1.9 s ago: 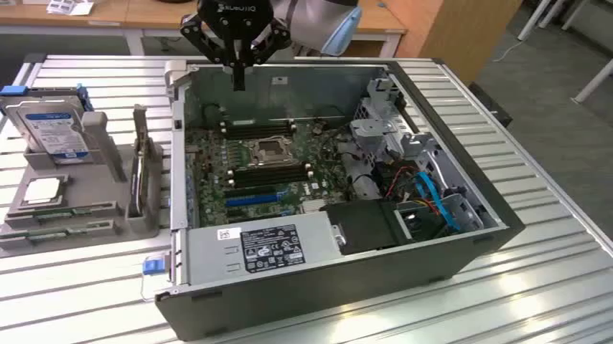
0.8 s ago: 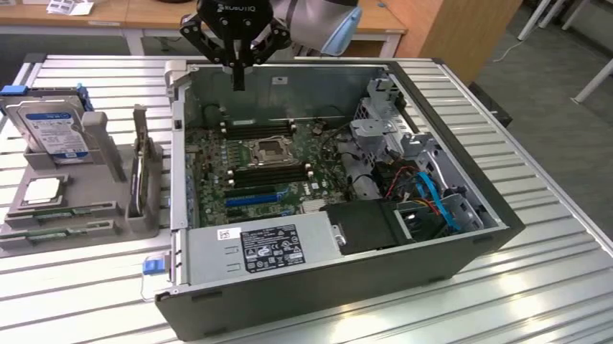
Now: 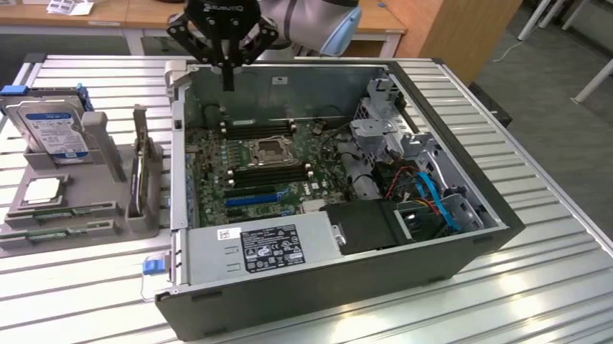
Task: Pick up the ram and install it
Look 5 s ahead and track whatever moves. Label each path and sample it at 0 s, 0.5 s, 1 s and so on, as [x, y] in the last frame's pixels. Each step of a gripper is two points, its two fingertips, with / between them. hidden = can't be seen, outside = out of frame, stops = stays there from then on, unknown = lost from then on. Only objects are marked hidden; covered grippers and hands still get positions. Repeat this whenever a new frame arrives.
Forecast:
black two-finger gripper: [226, 91]/[232, 91] [205, 91]/[211, 91] [190, 92]/[195, 92] [171, 93]/[177, 93] [151, 94]/[158, 94] [130, 95]/[137, 95] [110, 96]/[118, 96] [91, 97]/[99, 96] [68, 99]/[76, 98] [45, 99]/[53, 99] [22, 100]/[31, 100]

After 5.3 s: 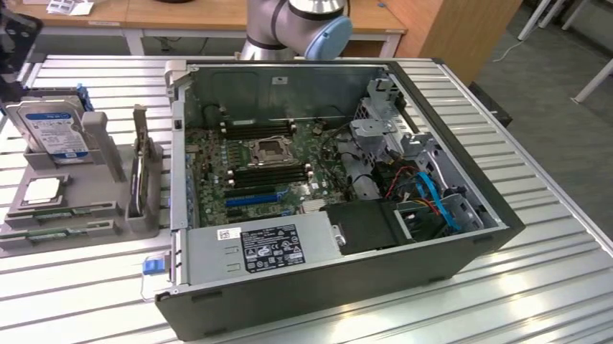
black two-finger gripper: [9, 101]/[17, 101] [4, 102]/[12, 101] [1, 102]/[9, 101] [1, 102]/[9, 101] [1, 104]/[8, 103] [1, 106]/[6, 104] [0, 107]/[5, 106] [0, 109]/[3, 107] [0, 111]/[3, 109] stops

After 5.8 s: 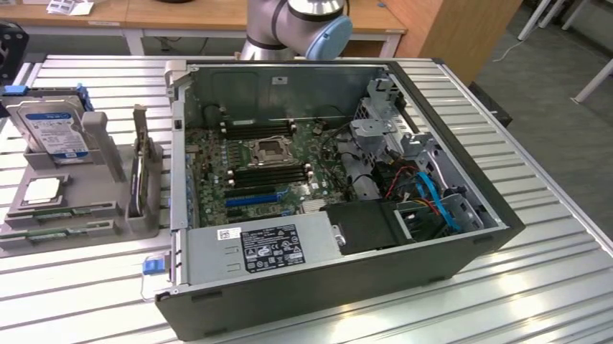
black two-finger gripper: [0, 118]/[5, 115] [1, 120]/[5, 117] [2, 123]/[6, 120] [3, 126]/[7, 123] [4, 128]/[8, 126] [4, 131]/[8, 128] [5, 133]/[8, 129] [6, 135]/[9, 131] [7, 137]/[9, 133] stops

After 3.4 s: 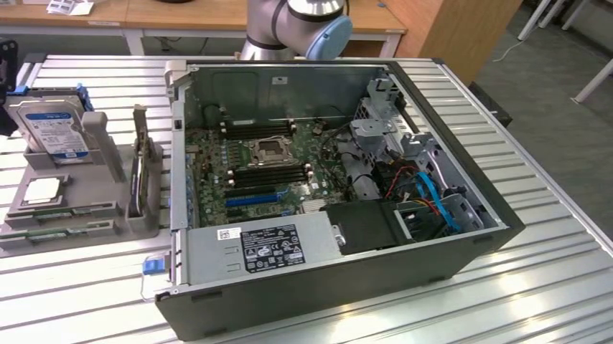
black two-finger gripper: [6, 135]/[9, 131] [6, 137]/[9, 133] [7, 139]/[9, 135] [8, 140]/[10, 137] [9, 144]/[11, 140] [9, 147]/[11, 144] [11, 154]/[12, 150] [13, 162]/[14, 158] [15, 170]/[16, 167] [18, 179]/[19, 175] [20, 187]/[21, 183]

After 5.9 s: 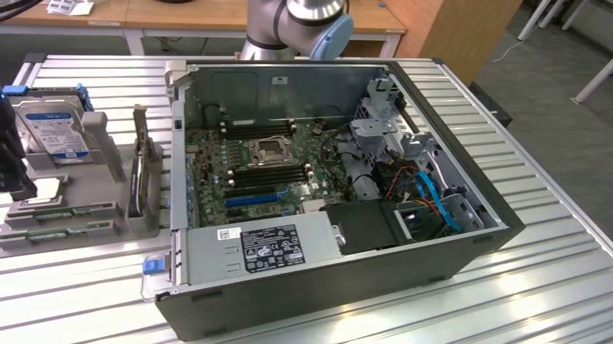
black two-finger gripper: [25, 198]/[26, 194] [28, 204]/[29, 199] [30, 209]/[31, 205] [33, 215]/[34, 210] [35, 221]/[36, 215] [38, 224]/[39, 219] [37, 233]/[40, 221] [37, 238]/[42, 223] [39, 239]/[44, 224] stops

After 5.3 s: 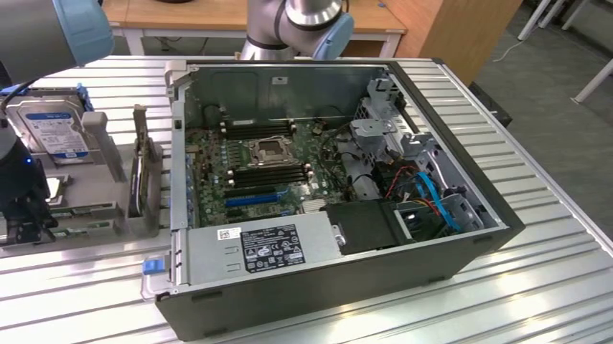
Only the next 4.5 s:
green RAM stick: [58, 232] [58, 232] [58, 232] [58, 232] [58, 232] [58, 231] [55, 227] [52, 223] [49, 218] [46, 214]
black two-finger gripper: [43, 241]/[48, 226] [44, 241]/[48, 226] [45, 242]/[49, 227] [46, 240]/[48, 230] [46, 237]/[48, 231] [46, 235]/[47, 231] [42, 231]/[43, 227] [38, 226]/[39, 222] [34, 221]/[35, 218] [30, 217]/[31, 213]

